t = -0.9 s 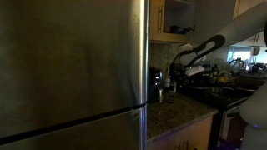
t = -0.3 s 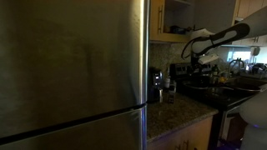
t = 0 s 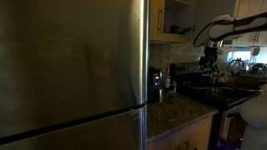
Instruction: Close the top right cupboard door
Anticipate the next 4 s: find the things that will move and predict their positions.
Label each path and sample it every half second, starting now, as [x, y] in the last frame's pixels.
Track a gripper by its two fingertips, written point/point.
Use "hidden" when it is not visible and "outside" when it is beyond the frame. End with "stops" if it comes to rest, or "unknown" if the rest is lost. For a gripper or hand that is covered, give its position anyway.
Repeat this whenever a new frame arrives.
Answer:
wooden cupboard door: [214, 20] [214, 20] [214, 20] [214, 20] [214, 20] [214, 20] [208, 20] [195, 19] [185, 20]
gripper: [209, 68]/[202, 70] [233, 64]/[228, 65] [240, 56]/[231, 54] [248, 47]/[235, 43] [252, 44]/[238, 41] [255, 35]/[241, 30] [234, 29]/[225, 21] [195, 34]/[190, 24] [188, 36]/[183, 26]

